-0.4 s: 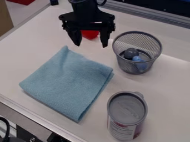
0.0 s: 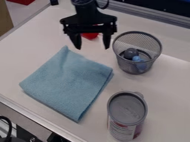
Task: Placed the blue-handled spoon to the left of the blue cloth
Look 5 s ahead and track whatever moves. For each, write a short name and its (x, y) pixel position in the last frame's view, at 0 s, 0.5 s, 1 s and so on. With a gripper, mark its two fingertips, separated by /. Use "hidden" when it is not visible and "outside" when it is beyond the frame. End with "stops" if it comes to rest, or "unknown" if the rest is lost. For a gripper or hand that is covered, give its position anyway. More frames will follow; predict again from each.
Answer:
blue-handled spoon: (136, 59) (136, 59) (136, 59) (136, 59) (136, 59) (136, 59) (136, 59) (136, 59) (134, 58) (132, 41) (124, 24)
wire mesh basket: (137, 52) (137, 52) (137, 52) (137, 52) (137, 52) (137, 52) (137, 52) (136, 53) (133, 52) (131, 51) (131, 51)
black robot gripper: (79, 49)/(107, 49) (94, 49)/(119, 47) (109, 50)/(132, 46) (123, 50)/(145, 44) (130, 56)/(152, 49) (133, 61)/(154, 54) (130, 63)/(148, 58) (130, 65)/(143, 60) (131, 64)/(139, 60) (128, 50)/(136, 46) (118, 32)/(130, 29)

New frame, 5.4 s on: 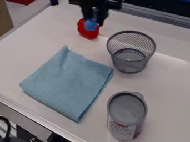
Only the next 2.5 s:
blue-handled spoon: (93, 18) (67, 32) (41, 46) (28, 59) (26, 65) (26, 67)
black robot gripper: (88, 24)/(100, 26) (62, 37)/(71, 40) (35, 51)/(41, 55) (22, 63)/(27, 68) (19, 68)/(27, 73) (12, 63)/(30, 70)

